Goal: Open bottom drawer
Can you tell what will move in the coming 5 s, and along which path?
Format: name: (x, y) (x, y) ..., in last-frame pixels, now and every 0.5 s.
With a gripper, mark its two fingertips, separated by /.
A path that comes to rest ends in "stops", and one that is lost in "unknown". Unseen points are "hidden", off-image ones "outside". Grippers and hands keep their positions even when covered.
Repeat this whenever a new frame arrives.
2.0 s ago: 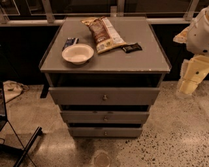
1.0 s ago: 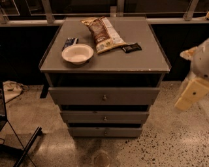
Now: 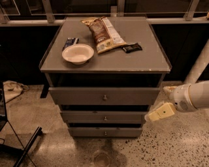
robot gripper with yellow fingers: (146, 119)/(164, 88) (145, 122)/(163, 94) (142, 125)/(161, 102) (140, 126)/(158, 111) (139, 125)/(154, 115) (143, 121)/(148, 117) (144, 121)/(145, 119) (139, 127)/(140, 125) (133, 133)/(134, 131) (134, 136)/(136, 135) (134, 137)/(136, 136)

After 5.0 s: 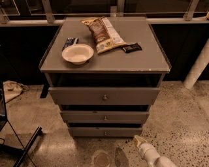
robot gripper with yellow fingers: (134, 137)/(136, 136) (131, 137)/(133, 135) (128, 132)/(130, 130) (128, 129)/(129, 127) (127, 126)/(129, 124) stops

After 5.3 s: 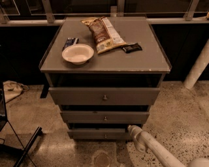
gray drawer with round knob: (105, 119) (105, 121) (105, 123) (105, 127) (105, 132) (105, 135) (105, 138) (105, 140) (105, 141) (105, 142) (105, 144)
robot gripper with yellow fingers: (127, 127)/(129, 125) (128, 127)/(130, 126) (128, 129)/(129, 128) (129, 134)/(130, 132) (129, 139)/(130, 137) (129, 143)/(131, 141) (131, 146)/(132, 144) (133, 149)/(134, 146) (133, 149)/(135, 147) (131, 150)/(132, 147) (130, 152)/(132, 149)

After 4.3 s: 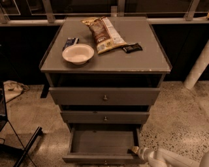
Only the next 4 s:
gray drawer with round knob: (105, 141) (105, 144) (105, 147) stops
robot gripper with yellow fingers: (131, 149)/(133, 147) (131, 151)/(132, 149) (129, 155)/(130, 152) (128, 155)/(130, 152) (126, 154)/(128, 151) (126, 153)/(127, 151) (126, 153)/(127, 150) (125, 154)/(125, 150) (122, 158)/(119, 150)

